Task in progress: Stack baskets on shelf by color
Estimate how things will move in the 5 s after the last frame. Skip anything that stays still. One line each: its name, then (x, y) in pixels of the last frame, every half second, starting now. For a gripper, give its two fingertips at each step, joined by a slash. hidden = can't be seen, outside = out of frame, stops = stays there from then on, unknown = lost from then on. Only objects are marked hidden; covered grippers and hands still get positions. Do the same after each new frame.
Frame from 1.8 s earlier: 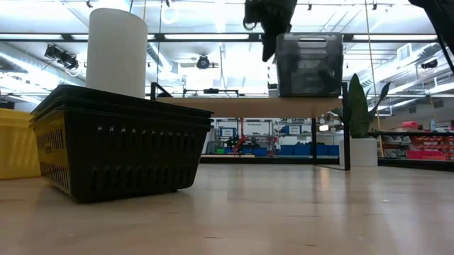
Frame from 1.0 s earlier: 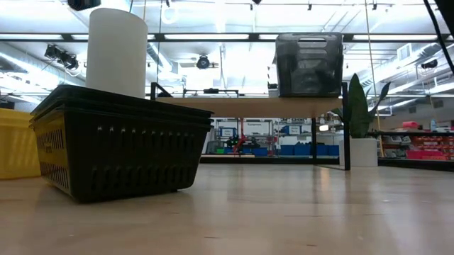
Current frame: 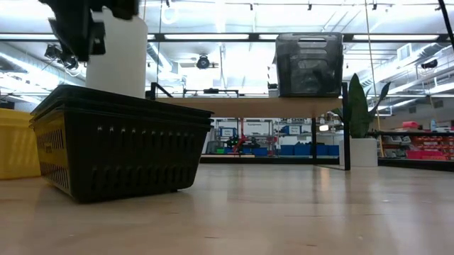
stack of black baskets: (121, 144) (121, 144) (121, 144) (121, 144) (121, 144) (151, 115) (190, 78) (229, 41) (232, 37) (221, 59) (233, 74)
robot's left gripper: (84, 56)/(80, 37) (118, 99)/(111, 83) (159, 76)/(145, 68) (175, 89)/(164, 76) (168, 119)/(154, 114) (162, 145)/(148, 144) (160, 141)/(158, 140) (201, 62)/(202, 60) (210, 54)/(212, 52) (199, 65)/(200, 64) (216, 84)/(217, 83)

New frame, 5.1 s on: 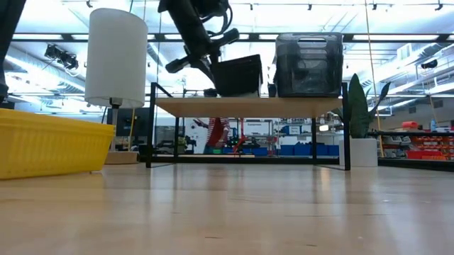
stack of black baskets: (237, 76) (244, 76) (259, 79) stops
robot's left gripper: (218, 85)/(220, 84) (222, 84)/(225, 83) (233, 86)/(241, 80) (229, 85)/(245, 74) (205, 59)/(223, 45) (112, 50)/(118, 45) (68, 72)/(70, 70) (21, 112)/(36, 110) (13, 121)/(32, 122) outside/(6, 132) (17, 134)/(17, 133)

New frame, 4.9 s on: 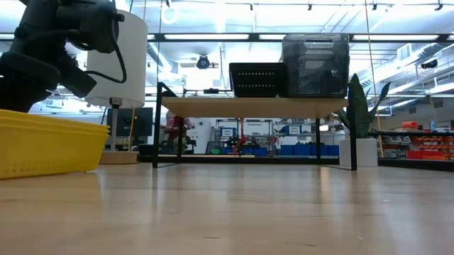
stack of yellow baskets: (36, 145) (51, 144) (63, 140) (71, 126) (149, 40) (193, 39) (198, 58) (200, 74) (201, 79) stops
robot's left gripper: (6, 132)/(7, 132) (46, 136)/(44, 132) (34, 160)/(39, 159) (40, 145)/(41, 145) (129, 48)/(129, 47) (176, 57)/(177, 57) (177, 70)/(178, 70) (179, 83)/(181, 83) (174, 85)/(187, 83) (178, 61)/(189, 55) (189, 14)/(194, 6)

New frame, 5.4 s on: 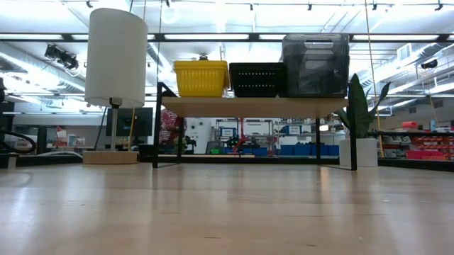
robot's left gripper: outside outside outside outside outside outside (117, 23)/(117, 23) (119, 31)/(119, 30) (122, 47)/(122, 45) (118, 61)/(117, 59) (118, 61)/(117, 59)
robot's right gripper: outside outside outside outside outside outside (340, 2)/(340, 2) (354, 30)/(353, 30) (354, 32)/(353, 33) (363, 16)/(362, 17) (360, 73)/(359, 73)

